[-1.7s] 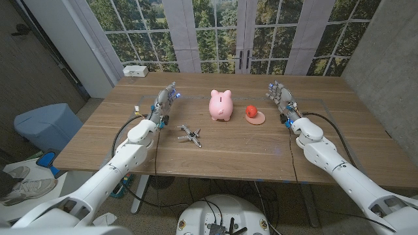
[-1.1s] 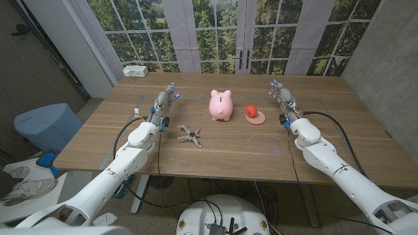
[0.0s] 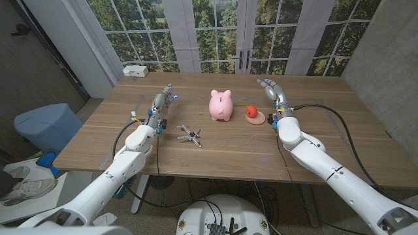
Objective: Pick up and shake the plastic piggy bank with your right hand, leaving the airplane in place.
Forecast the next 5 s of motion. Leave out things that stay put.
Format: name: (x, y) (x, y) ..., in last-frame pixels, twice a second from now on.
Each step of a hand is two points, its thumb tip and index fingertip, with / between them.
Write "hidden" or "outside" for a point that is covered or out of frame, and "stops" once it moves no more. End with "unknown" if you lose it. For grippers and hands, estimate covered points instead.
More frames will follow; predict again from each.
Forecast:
left robot hand: (176, 97)/(170, 84) (175, 96)/(169, 84) (173, 96)/(167, 83) (172, 96)/(166, 83) (171, 96)/(165, 84) (170, 96)/(164, 84) (169, 96)/(163, 84) stops
right robot hand: (258, 80)/(265, 80) (250, 80)/(260, 78) (242, 81)/(255, 76) (235, 82)/(250, 76) (229, 86)/(245, 77) (224, 90)/(242, 80) (219, 93)/(239, 84) (216, 95)/(237, 86) (214, 98)/(235, 90) (211, 101)/(233, 93) (212, 103)/(231, 94)

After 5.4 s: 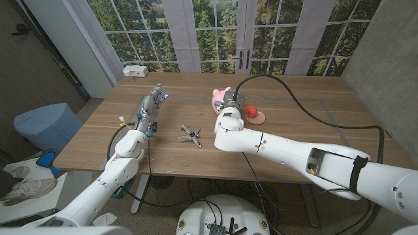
pink plastic piggy bank: (223, 103) (224, 103) (224, 103) (223, 102) (223, 102) (222, 101) (222, 100) (221, 99) (224, 93) (227, 89) (232, 86)
right robot hand: (215, 104)/(230, 93) (215, 104)/(230, 92) (215, 104)/(231, 92) (214, 103)/(230, 90) (213, 102)/(229, 89) (212, 102)/(229, 88) (211, 102)/(229, 86) (211, 101)/(230, 85) (212, 95)/(233, 80) (216, 91)/(238, 76) (221, 87)/(244, 74)

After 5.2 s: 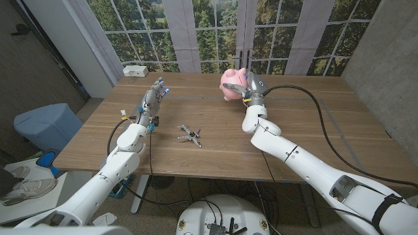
pink plastic piggy bank: (234, 84) (240, 82) (250, 77) (266, 72) (273, 72) (264, 76) (255, 80) (249, 83) (251, 81) (261, 75) (274, 70)
right robot hand: (223, 85)/(247, 73) (231, 80)/(255, 72) (242, 74)/(266, 72) (258, 69)/(282, 72) (266, 68)/(289, 74) (258, 72)/(280, 74) (249, 77)/(271, 75) (244, 80)/(265, 75) (246, 79)/(267, 75) (255, 72)/(278, 72) (266, 67)/(290, 72)

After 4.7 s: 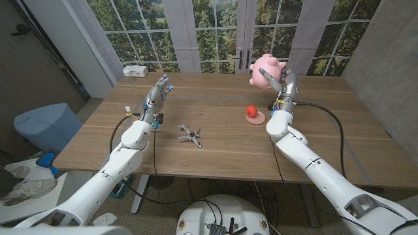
pink plastic piggy bank: (267, 72) (274, 70) (269, 73) (257, 78) (252, 82) (252, 83) (258, 77) (268, 72) (270, 71) (258, 76) (252, 80)
right robot hand: (260, 69)/(284, 70) (266, 67)/(290, 72) (262, 69)/(285, 73) (251, 75)/(274, 73) (246, 79)/(268, 75) (246, 80)/(267, 75) (252, 74)/(275, 73) (261, 69)/(285, 72) (263, 69)/(287, 72) (252, 74)/(275, 72) (247, 77)/(268, 73)

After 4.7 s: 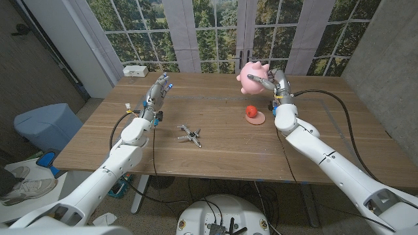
pink plastic piggy bank: (253, 78) (251, 81) (252, 80) (260, 75) (264, 71) (261, 71) (249, 78) (250, 79) (252, 79) (258, 77) (267, 73)
right robot hand: (248, 76)/(270, 72) (246, 78)/(267, 74) (247, 77)/(268, 74) (254, 72)/(277, 71) (257, 69)/(281, 70) (254, 69)/(278, 69) (244, 76)/(265, 71) (245, 76)/(266, 72) (246, 77)/(267, 72) (251, 74)/(274, 72) (260, 70)/(283, 72)

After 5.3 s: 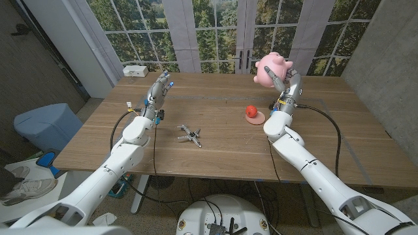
pink plastic piggy bank: (272, 70) (265, 72) (253, 81) (252, 85) (257, 80) (270, 72) (270, 72) (261, 76) (253, 81) (247, 84) (239, 86)
right robot hand: (265, 67)/(289, 71) (259, 70)/(281, 70) (248, 78)/(270, 74) (247, 82)/(268, 76) (251, 77)/(274, 74) (263, 69)/(287, 71) (263, 70)/(287, 72) (255, 74)/(278, 71) (247, 79)/(269, 73) (241, 83)/(262, 75) (233, 87)/(254, 74)

